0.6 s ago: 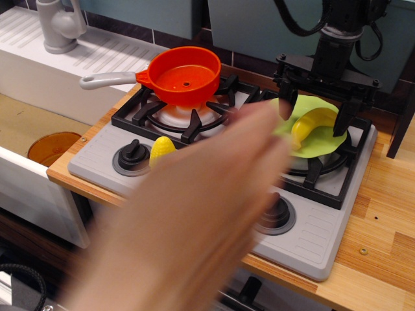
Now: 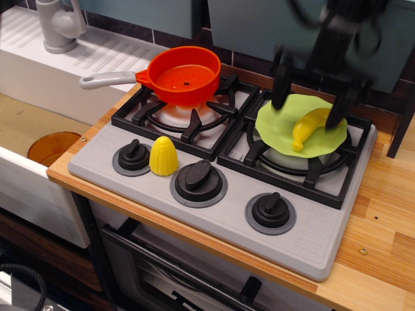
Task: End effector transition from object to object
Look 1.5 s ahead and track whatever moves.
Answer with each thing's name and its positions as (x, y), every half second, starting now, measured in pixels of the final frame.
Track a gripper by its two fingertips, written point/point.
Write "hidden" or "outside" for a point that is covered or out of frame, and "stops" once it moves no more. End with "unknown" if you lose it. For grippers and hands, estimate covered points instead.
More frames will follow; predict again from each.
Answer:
black robot gripper: (278, 108)/(331, 128) (250, 26)/(304, 52) (166, 49)/(215, 73) (141, 108)/(186, 131)

